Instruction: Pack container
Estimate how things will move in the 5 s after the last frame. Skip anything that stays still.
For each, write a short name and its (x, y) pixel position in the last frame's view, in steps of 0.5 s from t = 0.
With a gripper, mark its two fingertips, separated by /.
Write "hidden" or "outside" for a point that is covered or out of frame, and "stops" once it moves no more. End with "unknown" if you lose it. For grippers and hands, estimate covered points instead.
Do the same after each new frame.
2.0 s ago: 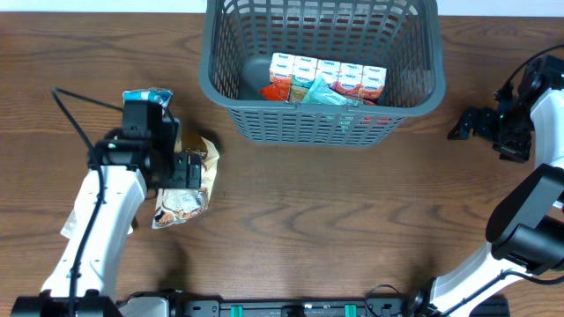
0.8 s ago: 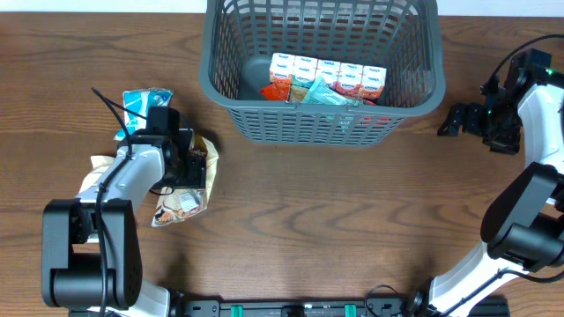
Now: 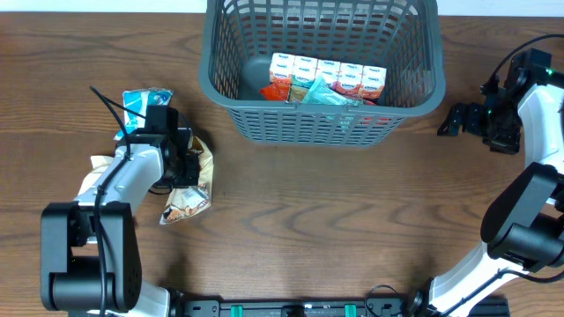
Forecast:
brown and cream snack bag: (187, 178) (176, 165) (162, 144) (143, 84) (170, 25) (265, 44) (303, 60) (296, 78) (289, 92) stops
robot's left gripper: (185, 177)/(186, 177) (175, 160)/(176, 160) (157, 140)/(158, 140) (131, 77)/(132, 77) outside (283, 21)/(284, 22) (291, 44)/(291, 45) (291, 69)/(292, 72) (271, 38)/(292, 81) (134, 13)/(194, 54) (18, 127)/(83, 122)

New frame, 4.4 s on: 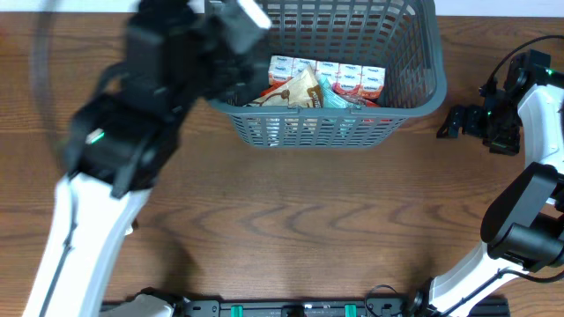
plain cream pouch: (98, 202) (98, 202) (98, 202) (98, 202) (98, 202) (98, 202) (98, 202) (98, 199) (103, 194) (109, 189) (117, 184)
robot's left gripper: outside/(236, 46) (23, 113)/(91, 115) (43, 154)/(97, 140) (84, 177)/(135, 173) (81, 199)/(128, 191) (79, 201)/(125, 195) (75, 200)/(121, 199) (82, 199)/(125, 200) (75, 198)/(117, 196) (91, 194)/(127, 191) (111, 185)/(115, 184)

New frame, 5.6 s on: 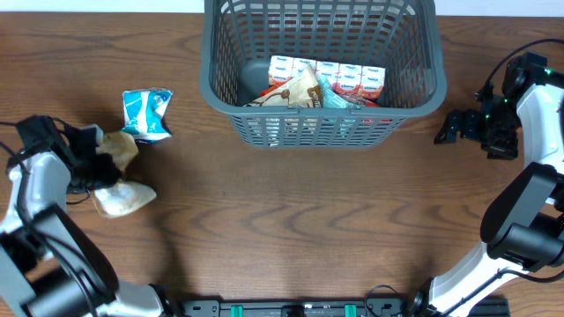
plain cream pouch: (118, 174) (128, 92) (179, 27) (272, 25) (278, 53) (277, 64) (263, 83) stops
robot's left gripper: (108, 173)/(112, 172) (120, 83)/(126, 83) (174, 1)/(179, 5) (262, 2)/(266, 8) (270, 39)/(272, 44) (270, 58)/(271, 63) (261, 45)/(277, 89) (248, 37)/(272, 80) (97, 7)/(160, 41) (57, 73)/(114, 82) (89, 81)/(135, 86)

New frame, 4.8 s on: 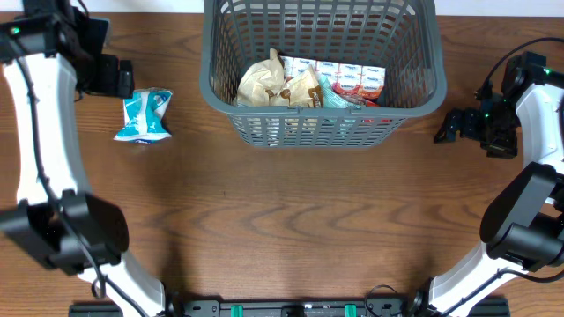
blue and white snack packet: (144, 115) (144, 115) (145, 115) (146, 115) (144, 114) (142, 112) (153, 88) (173, 51) (238, 42) (289, 38) (296, 49)
robot's left gripper: (79, 79)/(128, 86) (101, 86)/(143, 90) (117, 105)/(156, 108) (125, 117)/(162, 122) (138, 119)/(149, 120) (139, 117)/(146, 118) (132, 74)/(140, 76) (148, 50)/(155, 53) (232, 56)/(236, 63) (273, 20)/(276, 28) (285, 43)/(287, 50)

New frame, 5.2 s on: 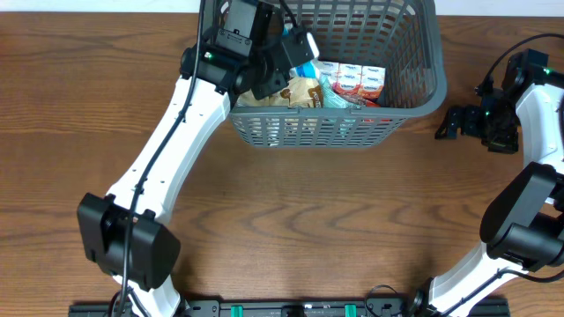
blue and white snack packet: (294, 60) (293, 78) (292, 97) stops
robot's left gripper: (280, 59)/(283, 65) (276, 55)/(290, 88) (267, 48)/(286, 91) outside/(283, 43) outside/(176, 6) (21, 38)/(91, 42) (40, 64)/(106, 65) (77, 130)/(137, 129) (93, 147)/(152, 150) stops
robot's right gripper: (445, 137)/(486, 148) (445, 137)/(486, 148) (445, 136)/(486, 148) (445, 137)/(486, 148) (451, 123)/(493, 134) (504, 68)/(562, 77) (493, 102)/(551, 112) (461, 153)/(514, 162) (437, 174)/(487, 180) stops

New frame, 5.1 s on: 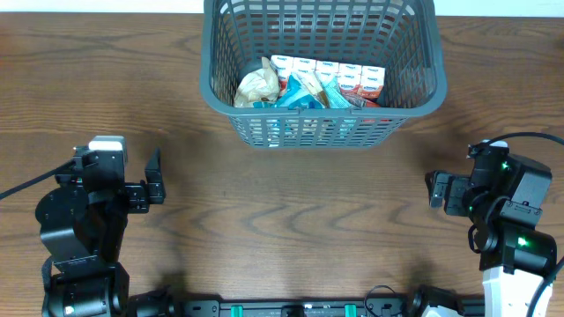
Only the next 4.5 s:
robot's right gripper: (437, 176)/(486, 181) (419, 152)/(477, 145) (398, 162)/(450, 152) (397, 172)/(446, 166) (397, 179)/(445, 176) (398, 178)/(445, 176) (408, 175)/(455, 179) (416, 173)/(462, 182) stops

